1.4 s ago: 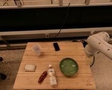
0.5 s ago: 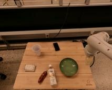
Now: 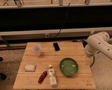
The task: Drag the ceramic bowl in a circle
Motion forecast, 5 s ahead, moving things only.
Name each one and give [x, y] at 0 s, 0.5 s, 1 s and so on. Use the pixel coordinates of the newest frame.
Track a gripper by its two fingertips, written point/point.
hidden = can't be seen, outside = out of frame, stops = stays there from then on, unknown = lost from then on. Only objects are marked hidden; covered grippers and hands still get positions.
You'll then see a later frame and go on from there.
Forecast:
robot's right gripper: [86, 64]/[83, 52] [84, 66]/[80, 53] [83, 67]/[78, 55] [81, 67]/[75, 55] [80, 67]/[73, 56] [80, 66]/[73, 56] [81, 66]/[73, 56] [81, 66]/[73, 57] [82, 66]/[73, 57] [82, 66]/[72, 58] [83, 66]/[72, 59]

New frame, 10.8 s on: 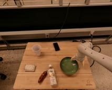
green ceramic bowl: [69, 66] [69, 66] [69, 66] [69, 66] [69, 66] [69, 65] [69, 65] [70, 65] [70, 65] [70, 64] [70, 64]
robot's right gripper: [82, 67]/[71, 61] [81, 67]/[71, 61] [81, 66]/[71, 60] [81, 66]/[71, 60] [81, 66]/[71, 60] [81, 66]/[71, 60] [81, 66]/[71, 60] [81, 65]/[71, 59] [81, 65]/[71, 59] stops

